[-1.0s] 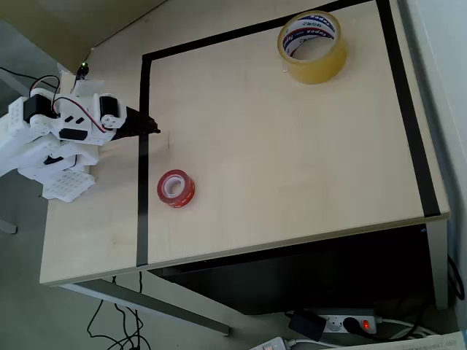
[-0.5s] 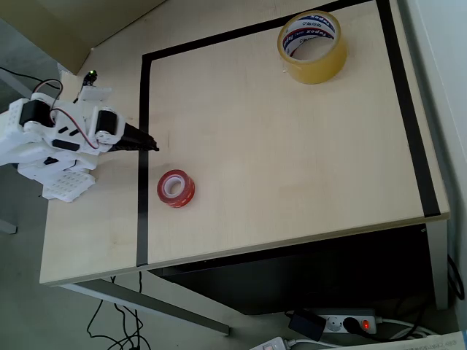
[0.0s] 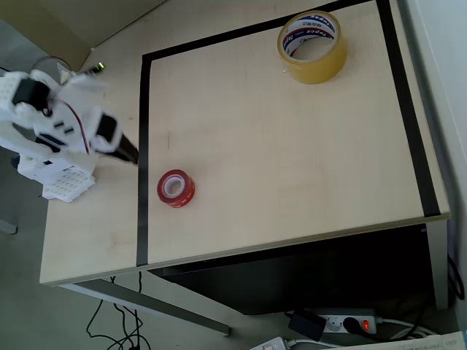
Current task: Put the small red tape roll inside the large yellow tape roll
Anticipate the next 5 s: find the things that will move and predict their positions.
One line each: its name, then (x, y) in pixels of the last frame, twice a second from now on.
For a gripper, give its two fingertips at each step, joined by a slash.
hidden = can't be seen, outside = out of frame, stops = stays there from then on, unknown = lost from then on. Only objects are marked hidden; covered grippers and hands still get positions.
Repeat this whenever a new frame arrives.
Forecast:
small red tape roll: (176, 188) (176, 188) (176, 188) (176, 188) (176, 188) (176, 188) (176, 188) (173, 187) (188, 151) (223, 86) (259, 43)
gripper: (138, 159)/(138, 159) (144, 182)/(159, 181) (148, 185)/(168, 184) (170, 186)/(189, 184) (178, 180)/(198, 177) (172, 184)/(191, 183) (172, 184)/(191, 183) (183, 187)/(188, 187) (194, 155)/(200, 153) (231, 75)/(234, 69) (268, 25)/(270, 18)

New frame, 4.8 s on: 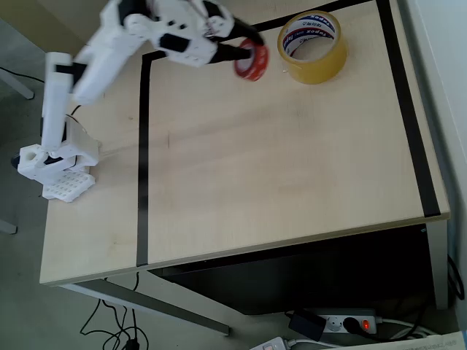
small red tape roll: (251, 60) (272, 17) (290, 25) (313, 37) (314, 45) (312, 49) stops
gripper: (261, 52)/(265, 46) outside (299, 15)/(300, 8) (301, 19)/(303, 9) (296, 30)/(300, 18) (246, 70)/(246, 70) (186, 100)/(186, 100) (165, 117)/(165, 117) (153, 109)/(153, 109) (140, 104)/(140, 104) (151, 135)/(151, 135)

